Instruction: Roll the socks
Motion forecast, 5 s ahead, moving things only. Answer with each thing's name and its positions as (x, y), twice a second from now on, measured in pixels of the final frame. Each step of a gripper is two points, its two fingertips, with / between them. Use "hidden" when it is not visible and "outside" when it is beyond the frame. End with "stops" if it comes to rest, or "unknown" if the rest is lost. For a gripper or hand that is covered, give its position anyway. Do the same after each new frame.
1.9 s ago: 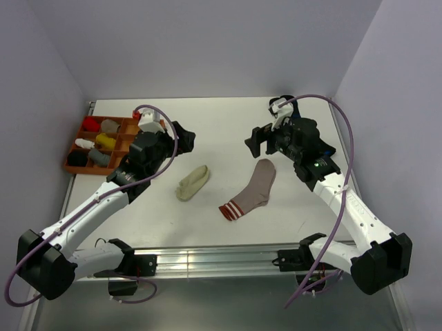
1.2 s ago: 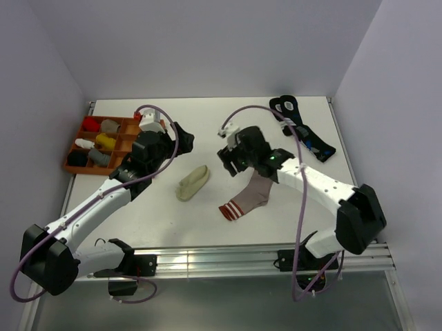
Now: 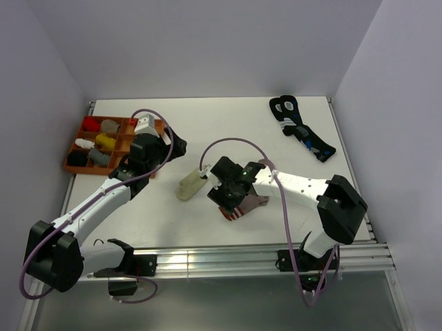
taupe sock with red striped cuff: (253, 192) (253, 192) (252, 192) (252, 187) (251, 183) (243, 183) (236, 187) (236, 192) stops
pale green ankle sock: (193, 183) (193, 183) (193, 183) (193, 183) (193, 183) (192, 176) (191, 170) stops
robot's left gripper: (165, 149)/(184, 142) (162, 148)/(181, 141) (162, 157)/(181, 150) (174, 169)/(185, 164) (188, 176)/(195, 172) (191, 173)/(196, 168) (184, 160)/(191, 154) (175, 159)/(183, 154) (189, 184)/(196, 185) (214, 198)/(219, 202) (220, 208)/(224, 212)
robot's right gripper: (225, 211)/(233, 201) (223, 218)/(230, 208) (224, 219)/(228, 213) (223, 203)/(223, 203) (219, 194)/(219, 194) (215, 199)/(215, 198) (218, 213)/(218, 212) (221, 217)/(221, 217) (225, 219)/(225, 218) (227, 222)/(227, 222) (228, 222)/(228, 222)

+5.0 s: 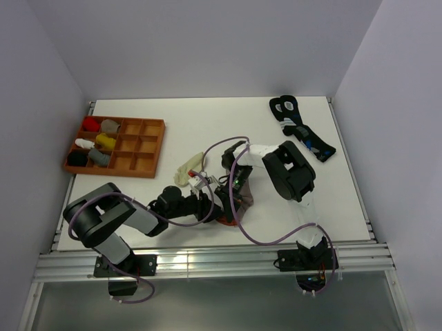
robot's left gripper: (221, 208)/(224, 212) (224, 211)/(227, 216) (225, 210)/(229, 214) (227, 208)/(231, 213) (227, 210)/(230, 215) (227, 209)/(230, 215) (226, 210)/(230, 215) (228, 213)/(229, 214) (231, 216)/(231, 216) (230, 215)/(230, 215) (228, 218)/(228, 218)
robot's right gripper: (228, 222)/(228, 222) (229, 222)/(229, 222) (229, 221)/(229, 221) (229, 221)/(230, 221) (230, 221)/(230, 221) (231, 219)/(231, 219) (232, 218)/(232, 218) (233, 219)/(233, 218) (235, 218)/(235, 217) (235, 202)/(238, 197) (243, 187)/(246, 185)

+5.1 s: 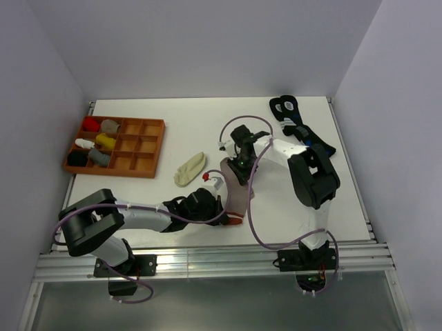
taupe sock with red striped cuff: (238, 191) (233, 189) stops
robot's left gripper: (228, 218)/(228, 218) (233, 214)/(233, 214) (238, 216)/(238, 216) (233, 216)/(233, 216) (228, 216)/(228, 216) (230, 218)/(230, 218) (230, 217)/(230, 217) (230, 217)/(230, 217) (228, 215)/(229, 214) (222, 211)/(226, 210) (228, 208)/(234, 211)
robot's right gripper: (241, 184)/(243, 182) (230, 180)/(232, 178) (231, 175)/(234, 173) (252, 167)/(255, 165) (247, 203)/(248, 198) (238, 216)/(238, 210) (236, 223)/(235, 218) (235, 220)/(235, 220) (236, 218)/(236, 218) stops

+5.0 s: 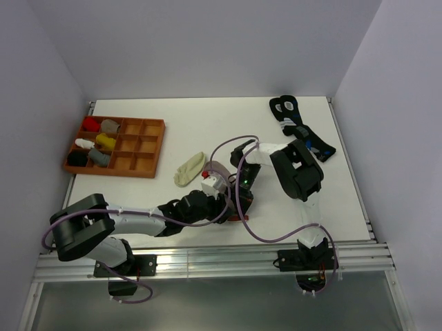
taupe sock with red striped cuff: (231, 188) (231, 188) (231, 189) (231, 191) (231, 194) (231, 196) (231, 197) (231, 197) (231, 197) (229, 197) (227, 196)
robot's left gripper: (228, 208)/(234, 211) (231, 211)/(237, 216) (232, 214)/(237, 218) (239, 220)/(239, 220) (236, 222)/(236, 222) (236, 226)/(236, 226) (235, 226)/(235, 226) (233, 226)/(234, 226) (233, 226)/(233, 226) (231, 226)/(232, 225) (227, 218)/(229, 217)
robot's right gripper: (240, 219)/(240, 219) (239, 219)/(239, 219) (240, 218)/(240, 218) (243, 221)/(243, 220) (248, 208)/(250, 203) (253, 207)/(254, 199) (248, 228)/(246, 217) (241, 229)/(240, 220) (241, 233)/(239, 224) (239, 229)/(238, 227) (238, 227)/(237, 225)

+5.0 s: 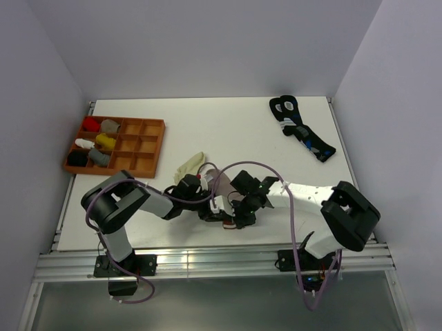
robot's left gripper: (227, 218)/(229, 217) (217, 213)/(218, 212) (224, 208)/(227, 210) (228, 212)/(232, 215) (231, 213)/(235, 216) (232, 217)/(235, 219) (236, 218)/(237, 218) (238, 219)/(238, 219) (233, 221)/(233, 221) (226, 226)/(227, 226) (226, 226)/(227, 226)
robot's right gripper: (238, 227)/(237, 225) (242, 223)/(242, 222) (238, 219)/(238, 218) (239, 221)/(239, 220) (239, 221)/(239, 220) (239, 220)/(239, 219) (241, 222)/(242, 218) (244, 207)/(247, 200) (251, 204)/(253, 195) (244, 222)/(243, 212) (235, 234)/(232, 226)

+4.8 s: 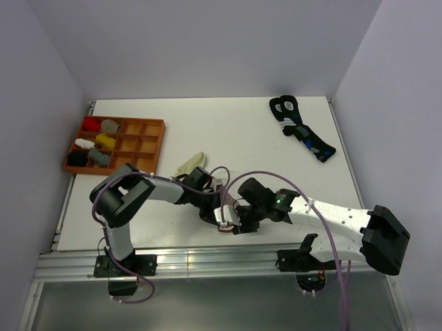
robot's left gripper: (226, 226)/(227, 226) (226, 226)/(227, 226) (227, 226)/(227, 226) (221, 220)/(225, 217) (208, 212)/(212, 210) (223, 206)/(229, 209) (224, 213)/(230, 217) (232, 218)/(232, 218) (232, 220)/(232, 220) (230, 223)/(230, 223) (229, 225)/(229, 225)
robot's right gripper: (237, 232)/(234, 222) (234, 234)/(231, 225) (232, 229)/(231, 225) (233, 227)/(232, 226) (235, 224)/(235, 223) (234, 220)/(234, 220) (234, 219)/(234, 218) (235, 221)/(236, 218) (238, 202)/(241, 197) (250, 204)/(251, 195) (242, 228)/(240, 216)

